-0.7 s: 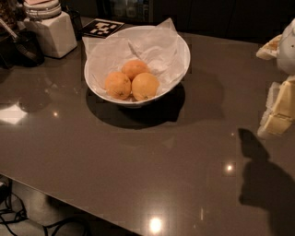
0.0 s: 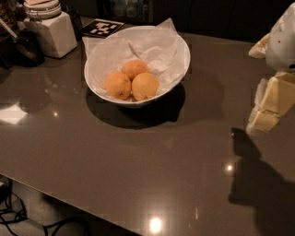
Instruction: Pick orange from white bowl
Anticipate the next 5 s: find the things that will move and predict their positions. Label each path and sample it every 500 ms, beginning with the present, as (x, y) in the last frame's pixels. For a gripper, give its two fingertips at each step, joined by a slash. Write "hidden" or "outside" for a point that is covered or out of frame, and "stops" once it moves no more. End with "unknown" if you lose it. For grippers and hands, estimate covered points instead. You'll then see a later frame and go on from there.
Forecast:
robot gripper: (253, 133)/(250, 53) (228, 125)/(232, 50) (204, 118)/(213, 46) (188, 110)/(198, 41) (171, 101)/(184, 36) (153, 91)/(167, 30) (136, 77)/(153, 26) (130, 77)/(152, 38) (129, 80)/(151, 47) (131, 83)/(151, 55) (132, 86)/(151, 61)

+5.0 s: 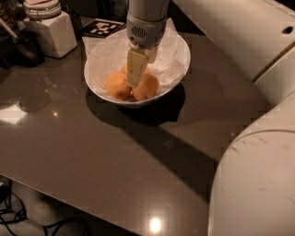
orange: (145, 87) (145, 87) (145, 87) (145, 87) (145, 87) (145, 87) (145, 86) (145, 86) (146, 83) (146, 77) (146, 75)
robot gripper: (132, 86)/(151, 61) (136, 88)/(152, 66) (139, 89)/(153, 69) (140, 92)/(153, 71) (142, 97)/(154, 73) (142, 100)/(154, 76) (141, 100)/(153, 77) (140, 100)/(151, 77) (142, 98)/(152, 74) (144, 94)/(152, 68) (144, 93)/(153, 65)

